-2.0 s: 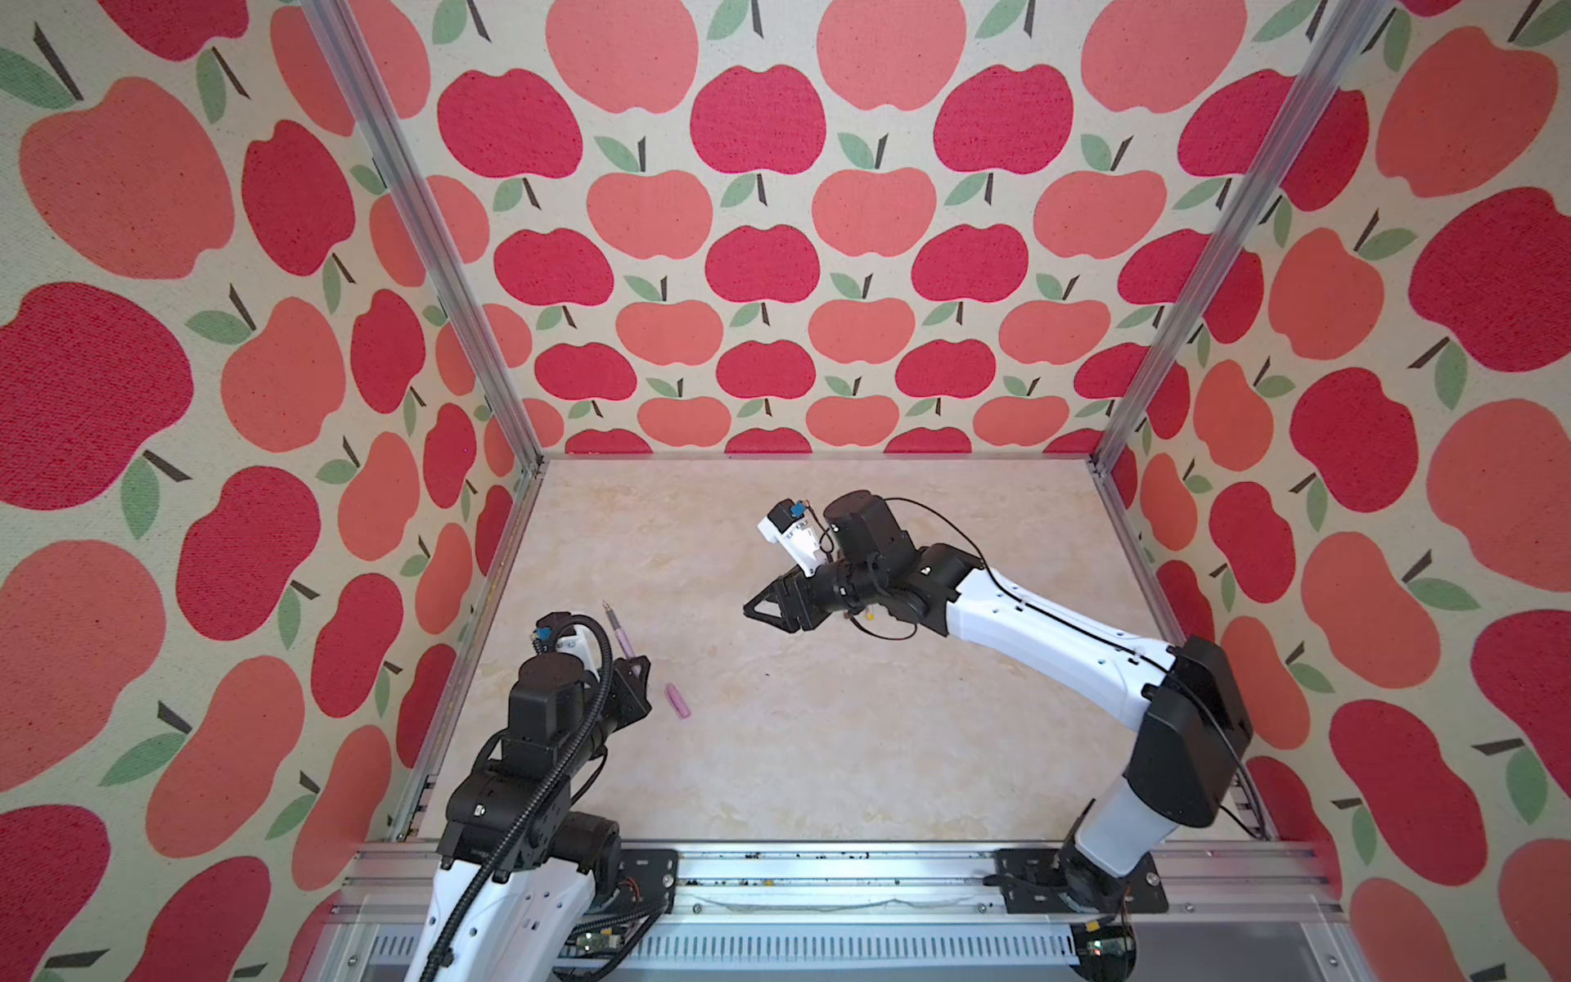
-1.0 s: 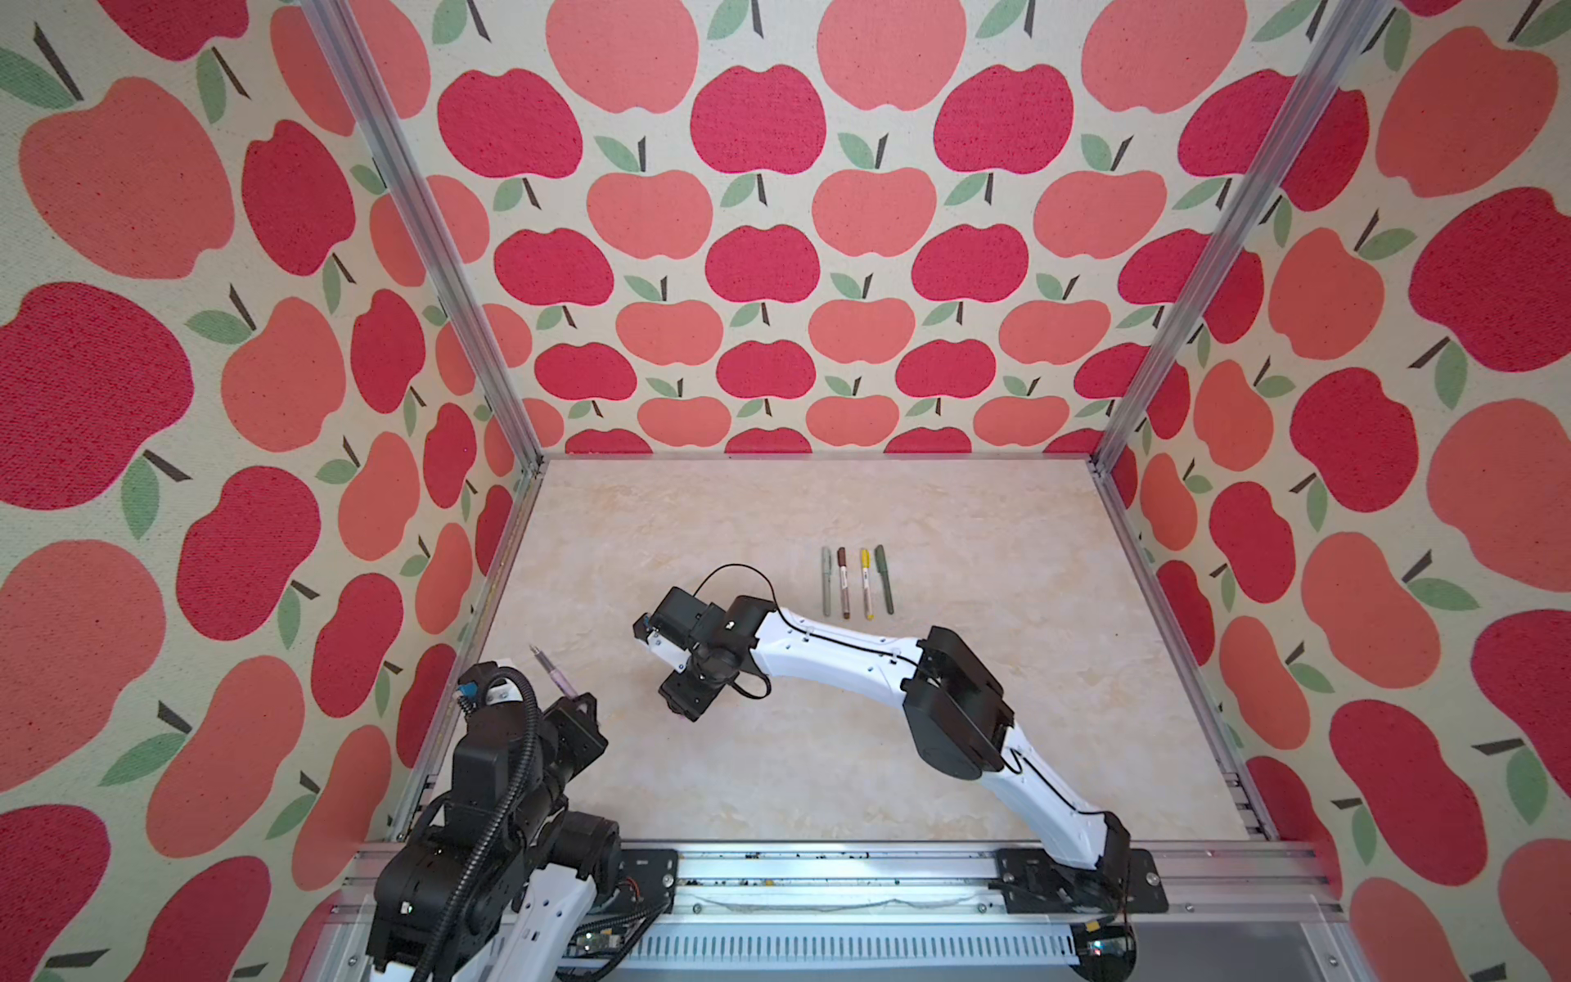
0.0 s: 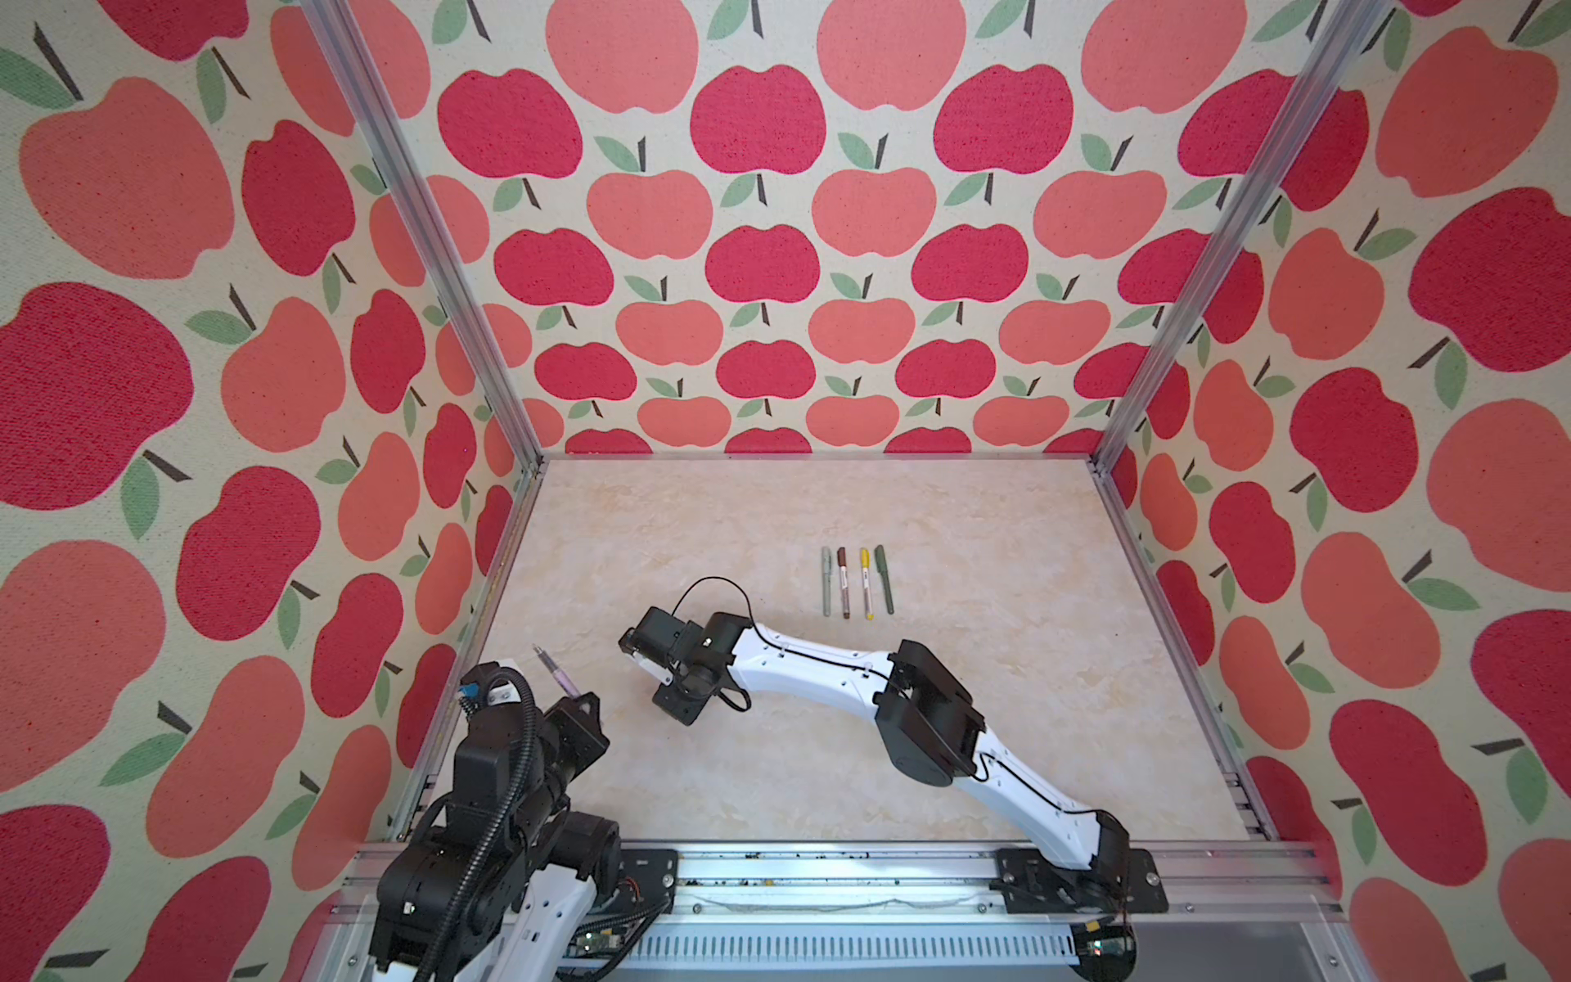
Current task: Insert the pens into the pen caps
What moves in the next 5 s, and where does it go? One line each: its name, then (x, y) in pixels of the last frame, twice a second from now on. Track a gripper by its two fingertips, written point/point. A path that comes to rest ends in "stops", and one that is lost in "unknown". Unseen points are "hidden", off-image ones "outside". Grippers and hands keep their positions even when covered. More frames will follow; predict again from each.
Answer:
pink pen: (560, 678) (636, 660) (712, 643) (761, 636) (801, 632) stops
left gripper: (572, 700)/(589, 695) (642, 685)/(658, 684) (712, 670)/(727, 673) (758, 665)/(772, 670) (796, 661)/(809, 669) stops
right gripper: (665, 702)/(682, 717) (716, 670)/(729, 682) (766, 638)/(776, 648) (786, 604)/(795, 613) (801, 574)/(808, 581) (796, 571)/(803, 577) stops

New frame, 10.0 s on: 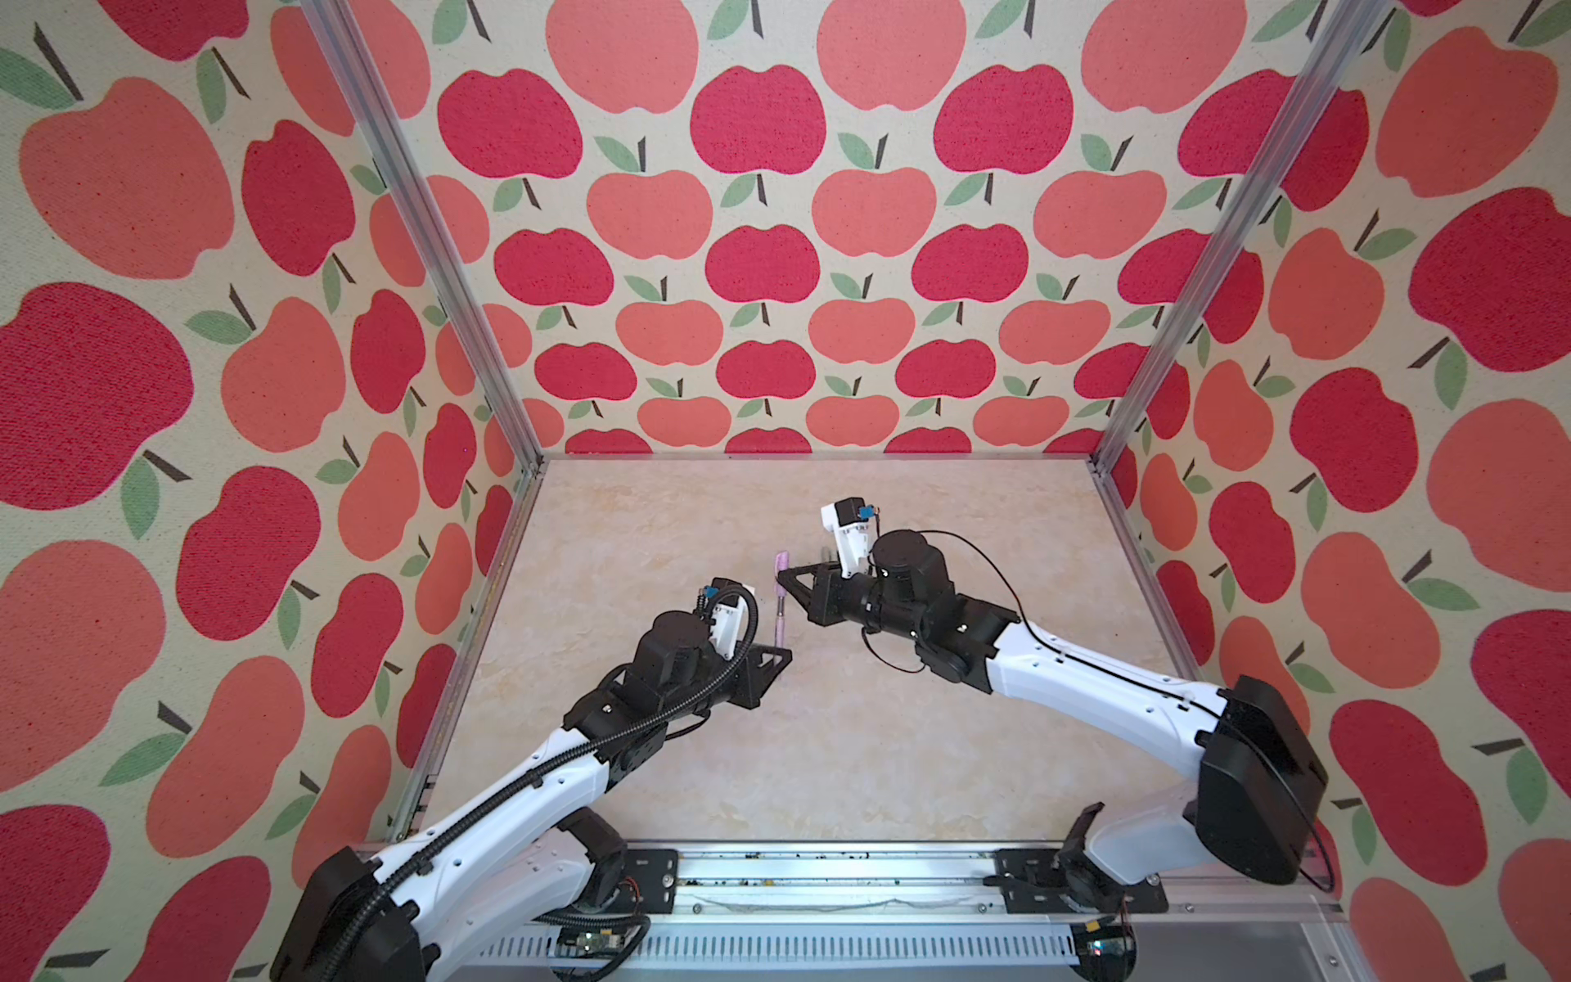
pink pen: (781, 621) (777, 618) (768, 599) (778, 597) (799, 626) (802, 627) (803, 614) (804, 595) (803, 576) (798, 562) hidden
pink pen cap: (783, 570) (780, 571) (769, 559) (782, 560) (806, 591) (808, 592) (809, 579) (811, 560) (809, 540) (803, 528) hidden
left gripper: (776, 648)/(790, 655) (772, 641)/(787, 648) (763, 622)/(778, 629) (772, 622)/(785, 630) (792, 646)/(804, 656) (795, 648)/(807, 658) (795, 636)/(808, 644) (796, 617)/(809, 625) (796, 599)/(808, 606) (788, 588)/(800, 593) (776, 597)/(788, 597)
right gripper: (778, 574)/(785, 582) (776, 576)/(784, 584) (774, 596)/(782, 605) (795, 599)/(807, 595) (803, 594)/(818, 582) (801, 591)/(814, 584) (800, 578)/(813, 573) (800, 561)/(813, 556) (800, 556)/(813, 551) (828, 568)/(839, 563) (898, 570)/(913, 565)

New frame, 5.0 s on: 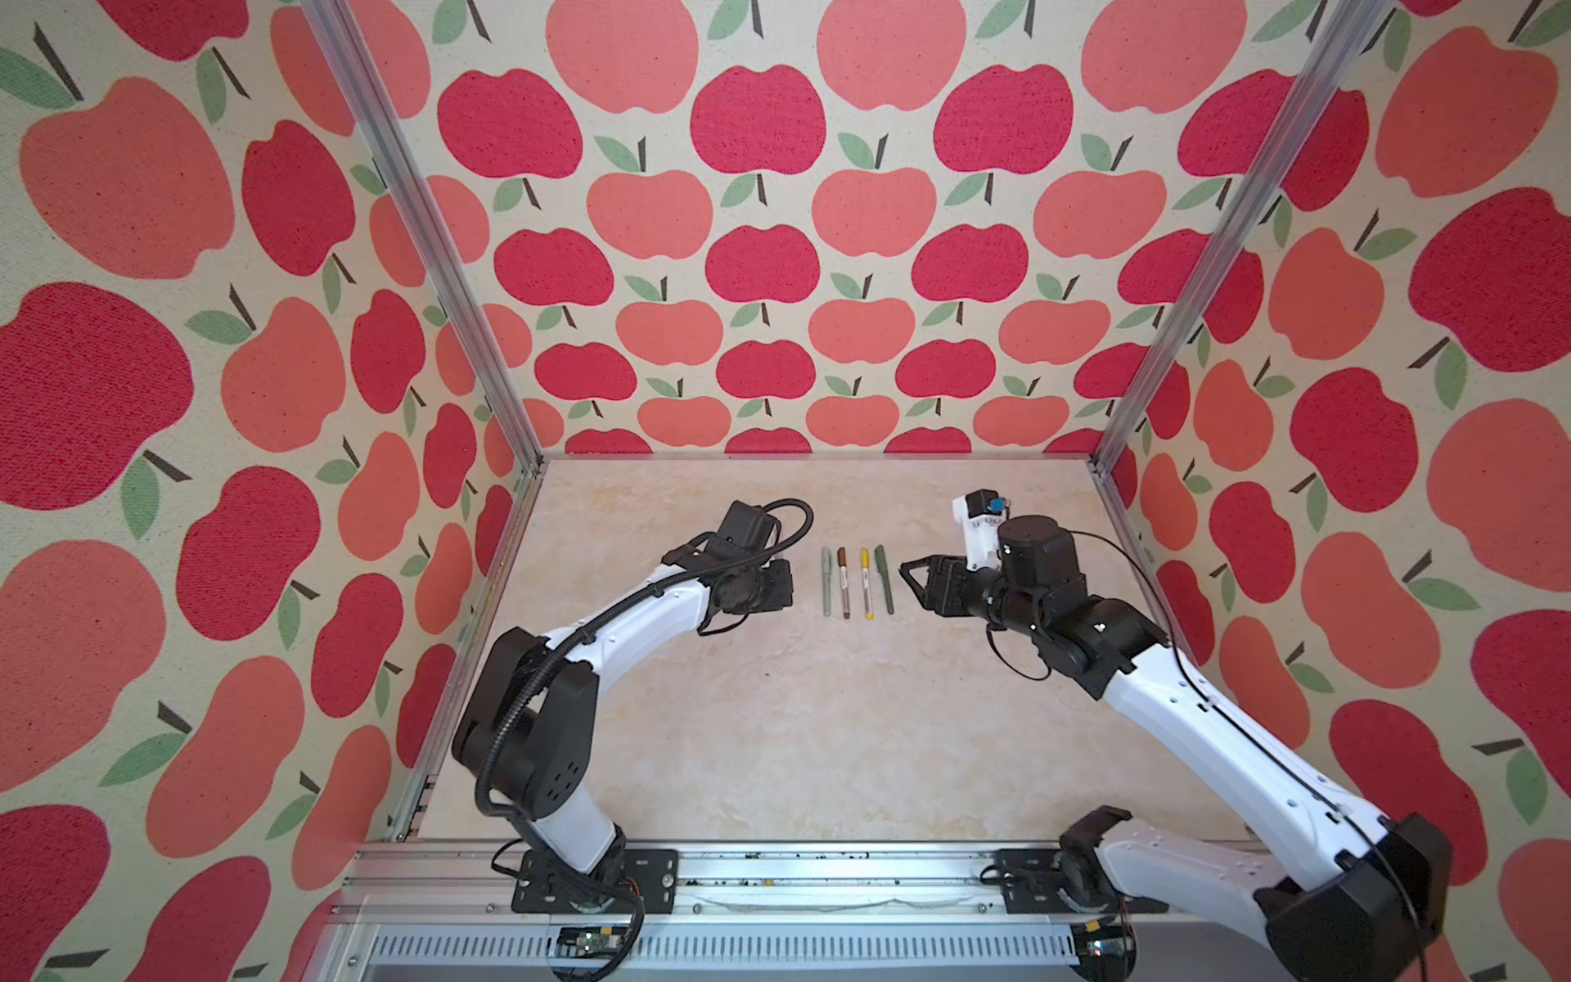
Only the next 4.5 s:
left gripper: (776, 597)/(788, 597) (788, 595)/(800, 595) (798, 595)/(810, 595) (798, 597)/(810, 597) (793, 597)/(815, 597) (790, 581)/(821, 581) (684, 571)/(709, 574) (596, 583)/(617, 589) (599, 628)/(621, 636) (626, 606)/(648, 616)
right gripper: (898, 570)/(913, 565) (913, 590)/(928, 584) (927, 605)/(941, 598) (932, 604)/(945, 598) (933, 604)/(947, 599) (933, 604)/(947, 599) (981, 610)/(990, 586) (1020, 624)/(1026, 587) (1019, 638)/(1024, 601) (1009, 619)/(1014, 584)

